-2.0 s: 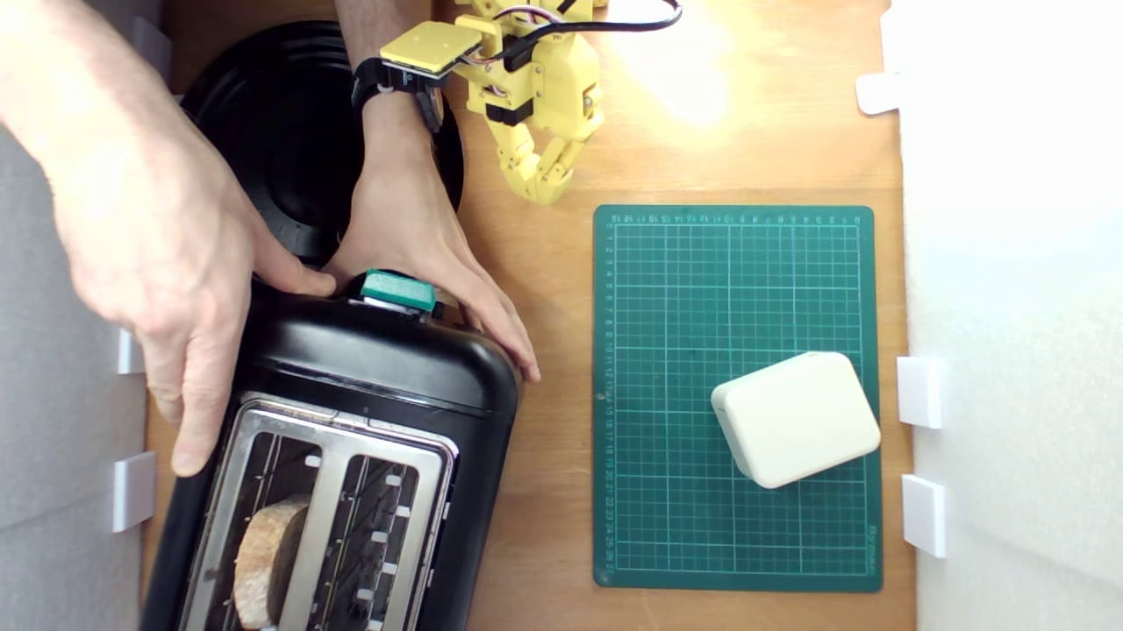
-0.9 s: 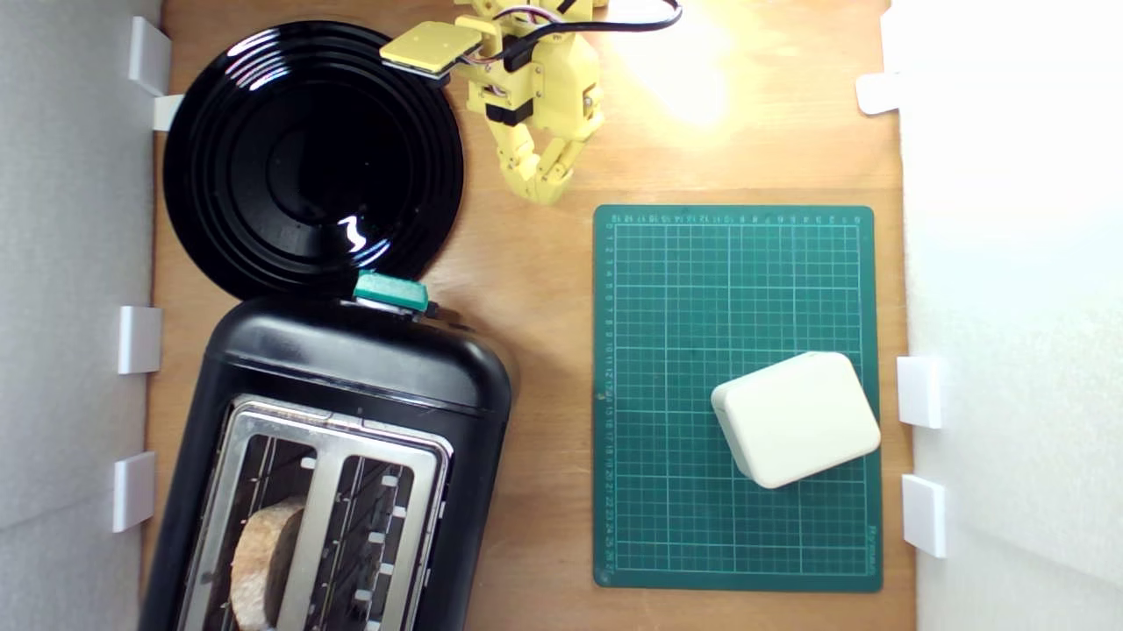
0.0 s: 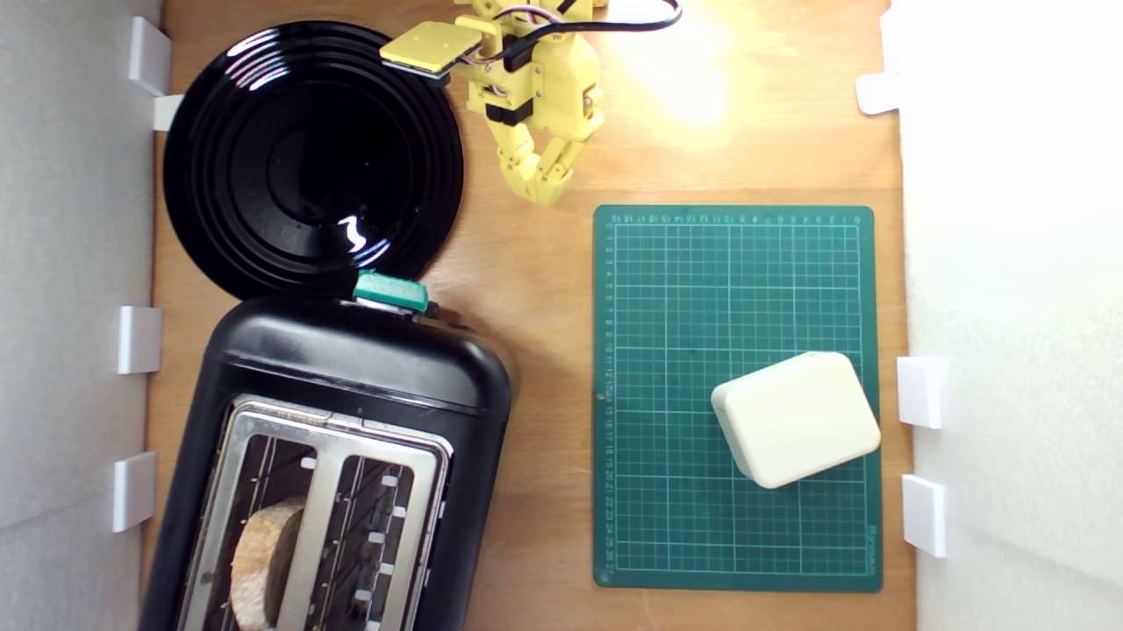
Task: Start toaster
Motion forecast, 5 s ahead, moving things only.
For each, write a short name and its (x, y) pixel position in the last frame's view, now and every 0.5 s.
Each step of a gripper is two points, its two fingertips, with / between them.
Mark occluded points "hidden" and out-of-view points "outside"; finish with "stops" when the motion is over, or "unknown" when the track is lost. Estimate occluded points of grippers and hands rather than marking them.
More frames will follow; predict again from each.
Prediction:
yellow gripper: (533, 196)/(546, 200) (507, 195)/(519, 198) (457, 198)/(471, 201) (414, 241)/(429, 245) (386, 266)/(402, 271) (378, 266)/(393, 271) (373, 278)/(389, 283) (374, 286)/(390, 291) (372, 295)/(387, 301) (378, 294)/(394, 299) (387, 298)/(402, 303)

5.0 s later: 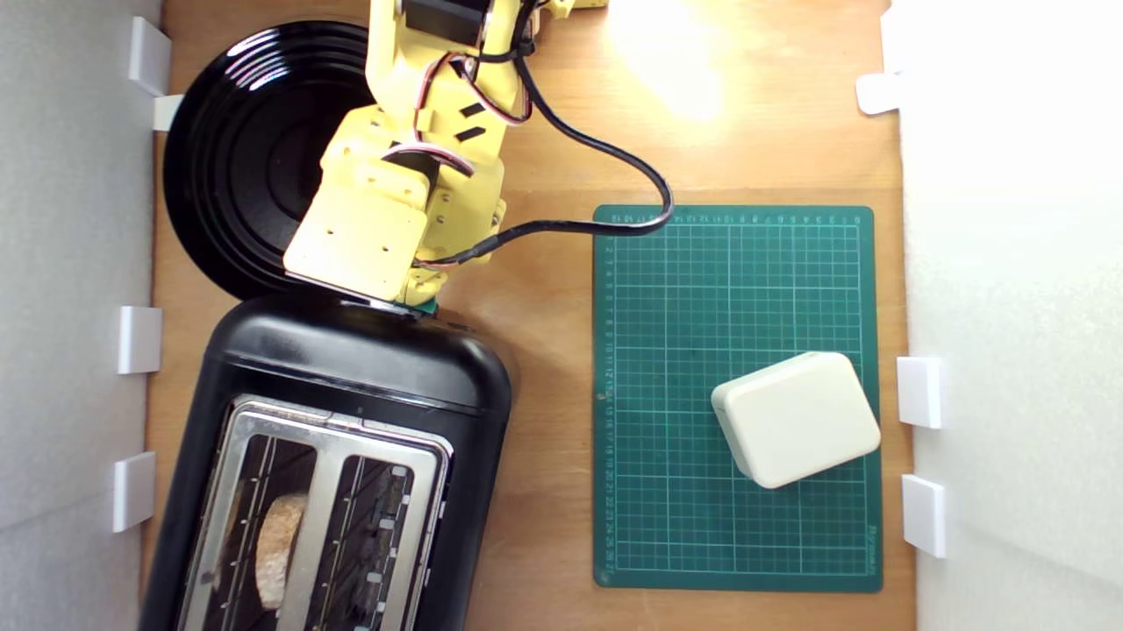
yellow gripper: (386, 298)/(402, 303) (394, 298)/(410, 303) (400, 297)/(416, 302) (407, 300)/(423, 305) (407, 300)/(423, 305) (409, 300)/(425, 305) (407, 303)/(422, 308) stops

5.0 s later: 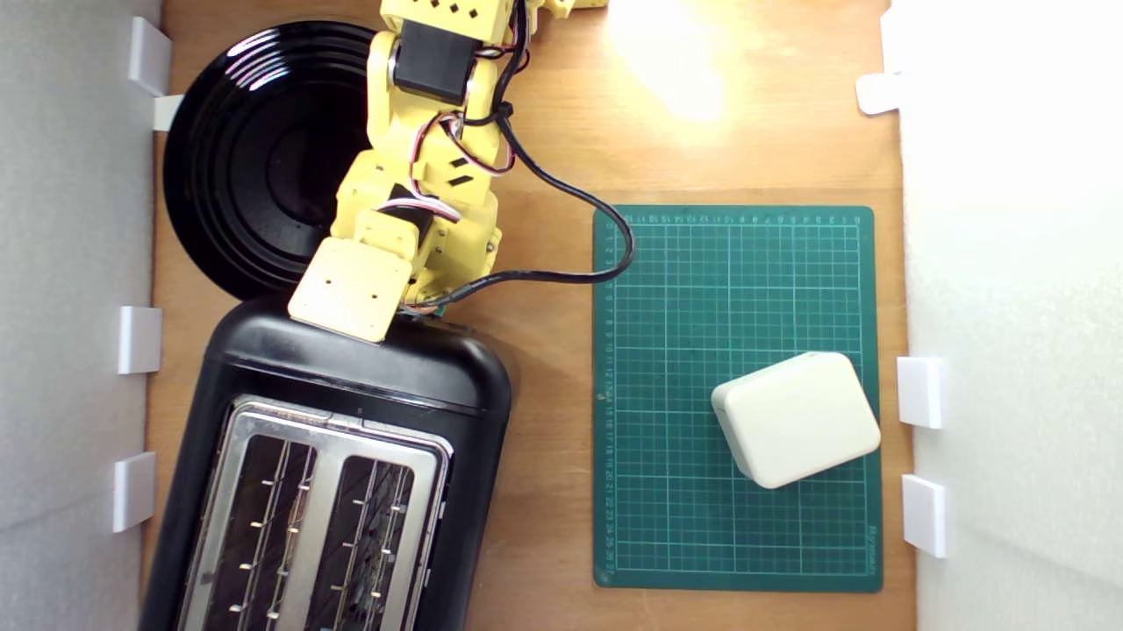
yellow gripper: (398, 303)/(414, 308) (398, 305)/(414, 310) (401, 309)/(417, 313) (405, 254)/(420, 258) (431, 215)/(445, 218) (474, 211)/(488, 215) (513, 212)/(527, 216) (527, 204)/(540, 208) (540, 196)/(553, 200) stops

